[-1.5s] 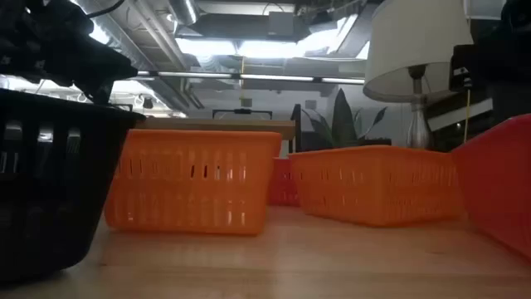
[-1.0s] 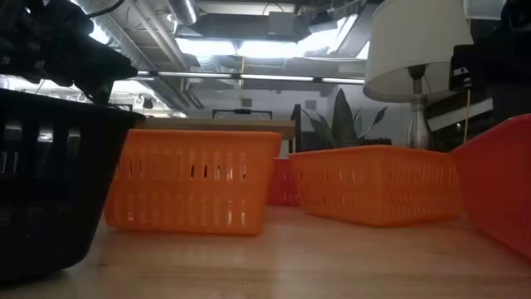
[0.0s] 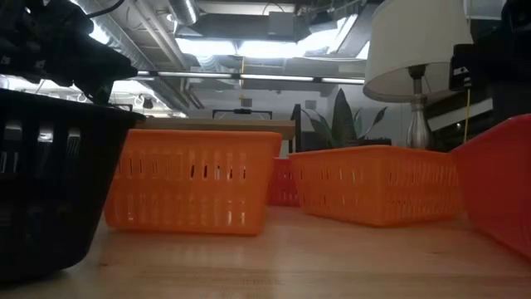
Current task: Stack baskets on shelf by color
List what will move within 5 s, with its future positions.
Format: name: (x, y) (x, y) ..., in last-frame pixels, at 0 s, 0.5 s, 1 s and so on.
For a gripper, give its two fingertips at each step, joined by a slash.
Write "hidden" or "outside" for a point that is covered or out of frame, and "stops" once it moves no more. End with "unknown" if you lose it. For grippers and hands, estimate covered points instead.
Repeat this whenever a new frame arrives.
robot's left gripper: (137, 68)/(131, 60) (137, 68)/(131, 60) (137, 67)/(131, 61) (138, 61)/(132, 59) (138, 25)/(132, 18) (138, 22)/(132, 14) (138, 22)/(132, 14) (138, 22)/(132, 14) outside (158, 54)/(151, 48) (151, 126)/(143, 128)
robot's right gripper: (477, 42)/(457, 49) (482, 29)/(461, 41) (481, 21)/(461, 37) outside/(463, 10) outside/(463, 10) outside/(463, 10) outside/(458, 1) outside outside outside outside

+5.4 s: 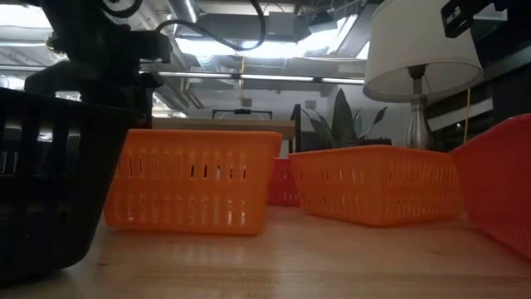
black plastic basket: hidden hidden hidden (154, 127) (172, 40) (156, 43) (159, 78) (156, 95) (154, 98) (152, 100) (150, 103)
robot's left gripper: (153, 144)/(145, 147) (148, 162)/(141, 166) (151, 174)/(147, 178) (157, 134)/(157, 134) (166, 21)/(166, 21) (155, 34)/(155, 34) (150, 73)/(150, 73) (151, 94)/(151, 94) (148, 96)/(148, 96) (149, 96)/(146, 96) (141, 95)/(138, 96)

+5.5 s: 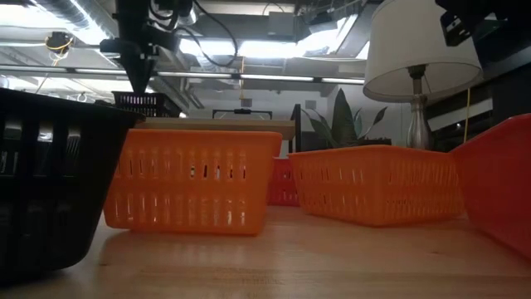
robot's left gripper: (143, 92)/(141, 93) (154, 72)/(152, 74) (152, 24)/(152, 17) (156, 16)/(153, 7) (190, 85)/(185, 83) (156, 68)/(148, 63) (165, 44)/(160, 44) (163, 41)/(158, 43) (142, 8)/(136, 4) outside outside
robot's right gripper: outside outside/(438, 2) outside/(438, 2) outside/(438, 0) outside/(424, 12) (426, 41)/(411, 60) (488, 117)/(464, 119) (482, 156)/(455, 150) (496, 187)/(469, 179) (483, 175)/(482, 175) (407, 14)/(407, 14)

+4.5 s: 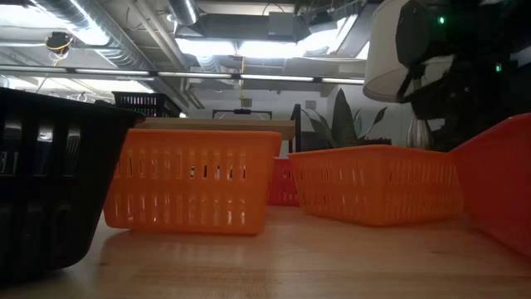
red plastic basket: hidden hidden hidden (273, 54) (272, 72) (272, 91) (268, 104) stops
robot's left gripper: outside outside outside (139, 0)/outside (140, 13)/(142, 4) (140, 14)/(142, 4) (140, 14)/(142, 4) (140, 15)/(141, 5) (141, 20)/(143, 12) (143, 16)/(145, 7) (148, 12)/(150, 2)
robot's right gripper: (483, 175)/(482, 175) (407, 14)/(407, 14) outside (268, 60)/(268, 60) (267, 89)/(267, 89) (272, 92)/(273, 93) (267, 91)/(268, 91) (259, 87)/(260, 88) (309, 38)/(307, 45) (415, 27)/(406, 38) outside/(475, 3)

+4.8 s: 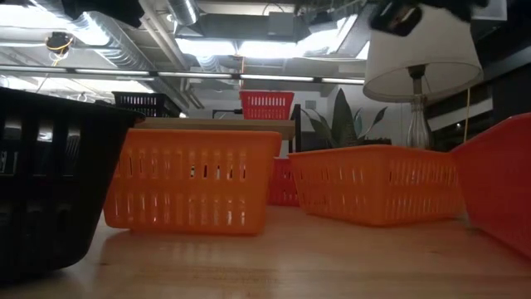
orange plastic basket: (189, 181) (189, 181) (189, 181) (189, 181) (189, 180) (182, 179) (174, 179) stops
robot's left gripper: (144, 15)/(146, 5) (152, 14)/(155, 5) outside (210, 51)/(200, 25) (219, 161)/(214, 151) (199, 183)/(201, 186) (236, 141)/(239, 140) (172, 86)/(147, 77) (168, 125)/(147, 125) (168, 154)/(149, 157) (160, 180)/(150, 183)
robot's right gripper: (489, 4)/(475, 16) outside/(417, 6) (372, 18)/(371, 20) (367, 5)/(367, 9) (368, 6)/(367, 10) (368, 7)/(368, 11) (371, 7)/(370, 11) (376, 7)/(375, 12) stops

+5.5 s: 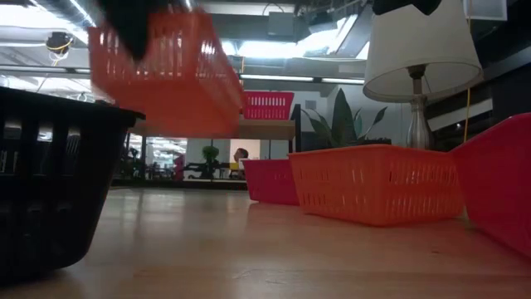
orange plastic basket: (168, 76) (190, 12) (203, 62) (200, 99) (205, 101) stops
robot's left gripper: (147, 50)/(147, 50) outside (202, 55)/(202, 55) (199, 95)/(199, 95) (204, 100)/(204, 100) (202, 102)/(201, 101) (205, 100)/(202, 100) (209, 65)/(208, 64) (238, 38)/(234, 31) (268, 104)/(262, 101) (283, 147)/(276, 148)
robot's right gripper: (378, 7)/(377, 12) (379, 8)/(377, 12) (379, 8)/(377, 12) (379, 8)/(377, 12) (379, 7)/(377, 12) (379, 7)/(377, 12) (379, 8)/(378, 12) (379, 8)/(378, 13) (379, 8)/(378, 13) (432, 13)/(430, 18) (443, 4)/(441, 10)

